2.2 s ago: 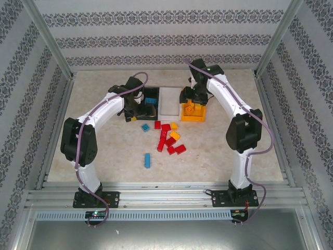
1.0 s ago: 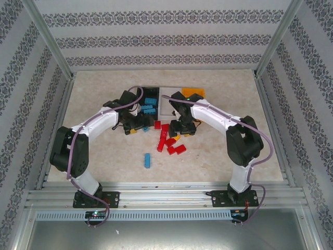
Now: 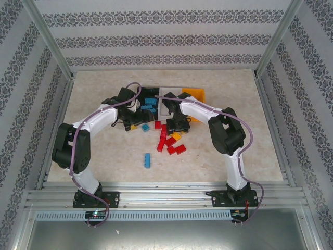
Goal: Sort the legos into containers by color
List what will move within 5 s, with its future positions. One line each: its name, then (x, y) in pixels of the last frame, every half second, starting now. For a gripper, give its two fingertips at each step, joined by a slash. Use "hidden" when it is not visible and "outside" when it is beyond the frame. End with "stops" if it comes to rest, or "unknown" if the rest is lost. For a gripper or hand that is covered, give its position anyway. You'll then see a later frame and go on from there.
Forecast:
yellow rectangular brick: (176, 136) (179, 137) (182, 137) (188, 125) (195, 110) (198, 101) (195, 102) hidden hidden (194, 103) (194, 103)
robot's left gripper: (137, 127)/(151, 121) (136, 129)/(151, 123) (135, 128)/(149, 122) (134, 127)/(148, 121) (130, 123)/(144, 117) (130, 124)/(144, 117) (131, 124)/(145, 118) (138, 138)/(154, 137) (135, 147)/(152, 147) (134, 149)/(151, 148) (132, 146)/(149, 144)
robot's right gripper: (172, 135)/(181, 134) (181, 135)/(191, 135) (177, 138)/(187, 137) (182, 137)/(187, 137) (192, 119)/(197, 120) (196, 95)/(201, 96) (192, 98)/(199, 99) (189, 106)/(200, 108) (178, 148)/(192, 147) stops

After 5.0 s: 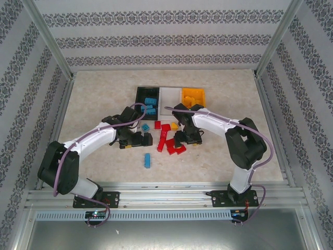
red rectangular brick: (181, 149) (184, 148) (188, 147) (187, 145) (183, 136) (172, 108) (171, 102) (170, 104) (168, 107) stops
long red brick: (161, 145) (161, 145) (161, 145) (161, 145) (161, 145) (161, 145) (161, 145) (161, 145) (161, 145) (162, 140) (164, 125)
robot's left gripper: (132, 146)/(149, 144) (132, 145)/(149, 144) (134, 144)/(151, 143) (134, 143)/(151, 143) (134, 143)/(151, 143) (136, 137)/(153, 137) (138, 137)/(153, 137) (152, 141)/(164, 145) (156, 144)/(164, 146) (158, 144)/(161, 145) (153, 139)/(156, 140)
robot's right gripper: (180, 147)/(193, 145) (182, 147)/(195, 146) (181, 146)/(194, 146) (181, 148)/(192, 147) (180, 138)/(188, 137) (168, 102)/(176, 103) (167, 98)/(177, 100) (178, 116)/(189, 118) (184, 130)/(195, 132) (183, 127)/(194, 130) (182, 127)/(193, 129)

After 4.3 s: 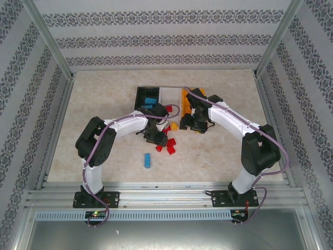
long red brick: (161, 145) (163, 131) (166, 117) hidden hidden hidden hidden hidden hidden (172, 113) (172, 113)
small red brick: (171, 151) (171, 151) (171, 151) (171, 151) (171, 151) (171, 151) (172, 150) (173, 146) (172, 125) (168, 106) (165, 105)
robot's left gripper: (157, 144)/(163, 146) (157, 143)/(160, 144) (156, 122)/(159, 122) (168, 102)/(171, 102) (165, 102)/(172, 102) (153, 103)/(162, 103) (130, 113)/(140, 111) (127, 113)/(137, 111) (129, 112)/(139, 110) (138, 123)/(149, 122) (141, 124)/(153, 124)
robot's right gripper: (183, 129)/(195, 131) (182, 127)/(193, 130) (182, 127)/(193, 130) (188, 137)/(199, 139) (188, 139)/(200, 140) (173, 147)/(185, 145) (166, 151)/(177, 149) (170, 150)/(176, 149) (170, 131)/(177, 131) (165, 103)/(172, 105) (169, 111)/(180, 113)

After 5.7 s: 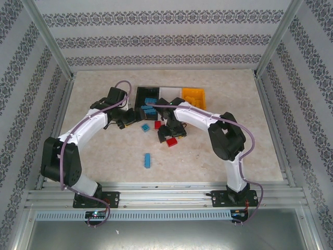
red rectangular brick: (172, 142) (172, 142) (174, 138) (176, 133) hidden hidden hidden hidden hidden hidden (175, 102)
red studded brick: hidden hidden (163, 135) (163, 135) (163, 135) (163, 135) (163, 135) (163, 135) (164, 135) (167, 136) (172, 125)
robot's right gripper: (165, 141)/(178, 138) (166, 143)/(177, 140) (170, 141)/(178, 139) (173, 121)/(181, 121) (167, 95)/(175, 96) (169, 99)/(180, 101) (157, 130)/(170, 130) (158, 130)/(169, 131) (159, 132)/(169, 133) (162, 134)/(168, 134) (173, 126)/(179, 127)

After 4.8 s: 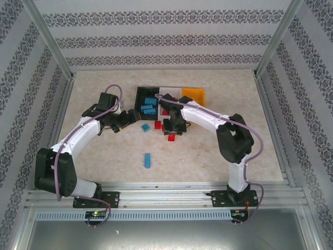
red studded brick: (172, 136) (173, 109) (169, 99) (167, 100) (167, 101) (167, 101) (166, 101) hidden (169, 101) hidden (169, 100)
robot's left gripper: (126, 126)/(138, 119) (142, 130)/(155, 126) (139, 131)/(153, 128) (143, 130)/(157, 128) (148, 128)/(161, 126) (136, 129)/(149, 126) (135, 130)/(148, 127) (136, 130)/(149, 126) (138, 129)/(150, 125) (136, 127)/(149, 123) (135, 127)/(147, 123)
robot's right gripper: (169, 134)/(175, 135) (174, 107)/(180, 108) (166, 93)/(173, 95) (171, 101)/(182, 104) (170, 129)/(180, 130) (164, 125)/(176, 126) (168, 128)/(178, 128) (172, 130)/(178, 130) (173, 127)/(181, 127) (169, 124)/(177, 124) (170, 124)/(175, 124)

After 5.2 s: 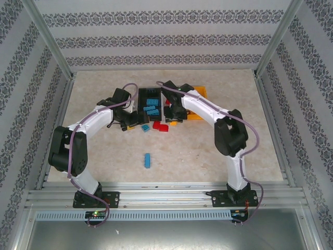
small yellow brick: (173, 122) (189, 103) (194, 97) (194, 97) hidden hidden (194, 97) stops
robot's left gripper: (134, 127)/(147, 123) (135, 127)/(147, 123) (134, 125)/(147, 121) (134, 125)/(147, 121) (134, 126)/(147, 121) (128, 137)/(141, 134) (126, 141)/(140, 137) stops
robot's right gripper: (171, 122)/(176, 122) (190, 98)/(194, 99) (193, 94)/(198, 95) (192, 95)/(197, 96) (189, 95)/(201, 97) (157, 132)/(170, 130) (158, 131)/(169, 126) (157, 129)/(168, 125) (157, 133)/(165, 130) (157, 133)/(166, 128) (163, 134)/(167, 132)

